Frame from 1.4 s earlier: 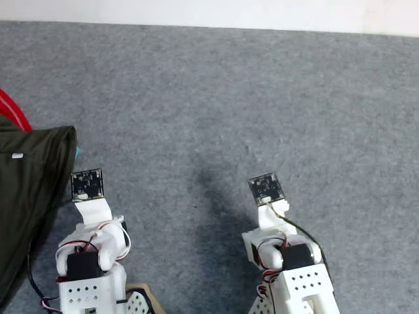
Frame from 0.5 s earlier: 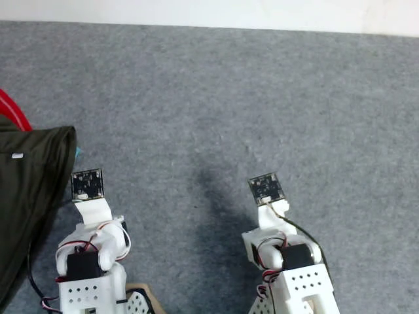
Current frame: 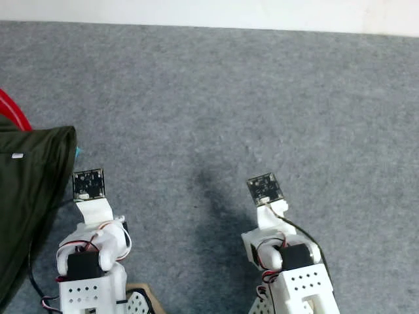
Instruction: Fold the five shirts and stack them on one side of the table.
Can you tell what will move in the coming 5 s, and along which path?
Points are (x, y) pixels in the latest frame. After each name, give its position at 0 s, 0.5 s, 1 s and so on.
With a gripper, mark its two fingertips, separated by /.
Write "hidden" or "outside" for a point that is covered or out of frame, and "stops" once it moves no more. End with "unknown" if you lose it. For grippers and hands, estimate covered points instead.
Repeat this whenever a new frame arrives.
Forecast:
dark olive green T-shirt: (23, 196) (23, 196) (23, 196) (23, 196) (23, 196) (23, 196) (23, 196) (23, 196) (23, 196) (23, 191) (53, 177)
left gripper: (105, 237)/(113, 235) (83, 220)/(92, 217) (61, 204)/(71, 199) (43, 191)/(54, 184) outside outside outside outside outside outside outside
right gripper: (256, 238)/(264, 236) (260, 218)/(272, 217) (264, 198)/(281, 197) (257, 175)/(279, 173) (195, 158)/(217, 148) (113, 160)/(134, 144) (61, 156)/(80, 139) (54, 163)/(72, 147) (60, 165)/(68, 158) (64, 152)/(70, 147) (138, 127)/(144, 124)

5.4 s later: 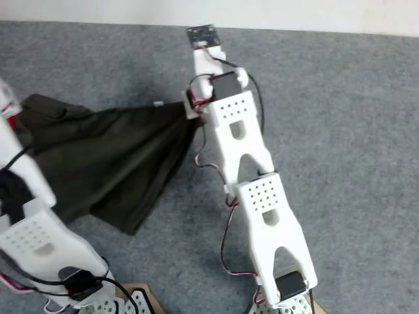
dark olive green T-shirt: (95, 164) (101, 165) (101, 165) (101, 165) (101, 165) (123, 142) (160, 102) (184, 110) (172, 148) (120, 182) (113, 183)
left gripper: (12, 121)/(31, 108) (58, 110)/(84, 103) (70, 109)/(96, 104) (82, 114)/(98, 111) (88, 112)/(96, 110) (82, 84)/(89, 83) (65, 36)/(74, 33) (33, 26)/(43, 24) (15, 55)/(25, 52) (31, 97)/(41, 93) (13, 122)/(20, 116)
right gripper: (196, 107)/(204, 105) (211, 110)/(218, 108) (211, 110)/(218, 108) (211, 110)/(218, 108) (211, 110)/(218, 108) (229, 87)/(236, 86) (268, 46)/(276, 43) (297, 71)/(305, 66) (304, 128)/(319, 122) (298, 164)/(327, 156) (185, 229)/(203, 211)

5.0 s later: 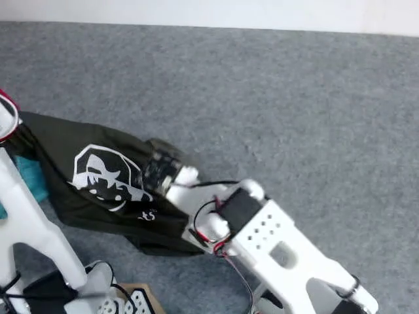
dark olive green T-shirt: (113, 183) (113, 183) (126, 178) (139, 172) (152, 167) (165, 156) (166, 151) stops
left gripper: (13, 122)/(20, 116) (20, 126)/(26, 120) (38, 130)/(44, 125) (56, 133)/(62, 129) (74, 137)/(81, 133) (79, 134)/(86, 130) (79, 130)/(86, 125) (72, 124)/(79, 119) stops
right gripper: (185, 229)/(203, 211) (182, 243)/(195, 225) (207, 212)/(218, 198) (232, 180)/(240, 171) (257, 148)/(263, 143) (262, 126)/(274, 120) (221, 144)/(242, 132) (171, 191)/(190, 173) (161, 206)/(177, 187) (152, 210)/(165, 192) (155, 199)/(163, 188)

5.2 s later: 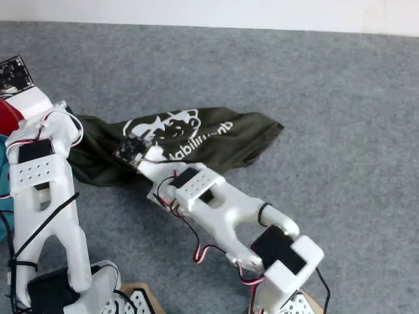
dark olive green T-shirt: (165, 150) (163, 143) (165, 131) (178, 112) (173, 134) (152, 125) (161, 137) (161, 156) (163, 164) stops
left gripper: (74, 126)/(81, 121) (79, 113)/(86, 108) (71, 76)/(79, 71) (28, 30)/(38, 25) (4, 23)/(11, 18) (0, 31)/(8, 26) (62, 66)/(70, 60) (99, 91)/(107, 86) (119, 109)/(126, 104) (117, 125)/(124, 121) (118, 133)/(124, 128)
right gripper: (160, 192)/(165, 186) (192, 160)/(199, 155) (240, 125)/(246, 118) (280, 98)/(287, 88) (300, 121)/(311, 104) (275, 102)/(284, 92) (253, 107)/(262, 101) (261, 118)/(282, 109) (247, 132)/(271, 121) (208, 137)/(231, 126) (187, 138)/(209, 127)

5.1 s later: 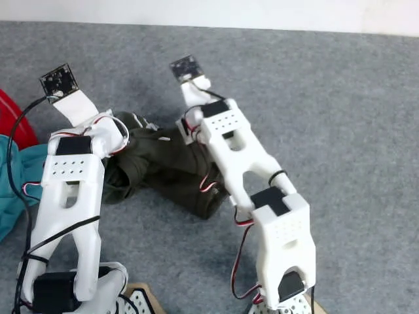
right gripper: (185, 137)/(207, 127) (184, 145)/(199, 137) (189, 145)/(199, 139) (209, 127)/(230, 118) (191, 148)/(212, 137) (187, 147)/(208, 136) (184, 146)/(204, 135) (179, 148)/(199, 137) (177, 151)/(195, 140) (179, 151)/(190, 144) (192, 142)/(199, 138)

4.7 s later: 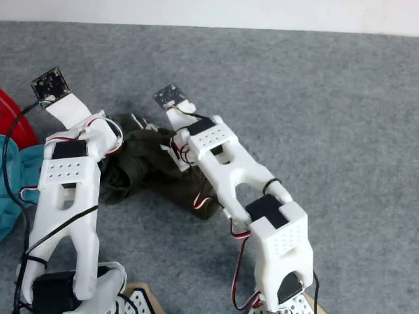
dark olive green T-shirt: (165, 166) (167, 162) (170, 159) (171, 159) (168, 163) (165, 166) stops
right gripper: (181, 150)/(187, 145) (200, 136)/(206, 133) (220, 131)/(228, 127) (234, 139)/(242, 136) (231, 155)/(238, 151) (224, 169)/(231, 165) (220, 171)/(227, 167) (223, 168)/(230, 164) (233, 158)/(240, 154) (228, 161)/(236, 157) (226, 163)/(233, 159)

